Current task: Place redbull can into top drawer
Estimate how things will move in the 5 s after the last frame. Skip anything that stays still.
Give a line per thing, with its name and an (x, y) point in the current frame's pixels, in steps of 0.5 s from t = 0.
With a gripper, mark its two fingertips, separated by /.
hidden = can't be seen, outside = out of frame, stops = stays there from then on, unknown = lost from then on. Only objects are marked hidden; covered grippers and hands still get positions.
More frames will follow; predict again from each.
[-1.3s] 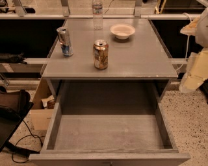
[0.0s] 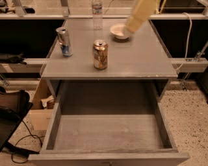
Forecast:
blue and silver Red Bull can: (65, 42) (65, 42) (65, 42) (65, 42) (65, 42) (65, 42) (64, 41) (63, 42) (64, 34) (66, 26) (72, 29)
robot gripper: (125, 34)/(129, 1) (86, 25)/(97, 0) (68, 23)/(82, 1) (65, 26)/(79, 5) (58, 36)/(69, 16) (54, 42)/(65, 23) (54, 44)/(63, 29) (54, 44)/(61, 32) (55, 35)/(61, 25) (57, 27)/(63, 16) (61, 29)/(68, 16)

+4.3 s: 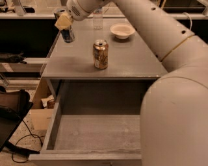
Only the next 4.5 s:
blue and silver Red Bull can: (64, 25) (70, 28) (75, 30) (92, 83) (93, 105) (93, 107) (94, 109) (94, 110) (93, 111) (92, 112)
robot gripper: (56, 26)/(62, 16) (59, 28)/(66, 16) (63, 30)/(71, 16) (84, 85)/(88, 73) (85, 107)/(90, 99) (86, 109)/(91, 100) (86, 111)/(91, 102) (86, 115)/(93, 101) (86, 124)/(98, 96) (86, 129)/(101, 93)

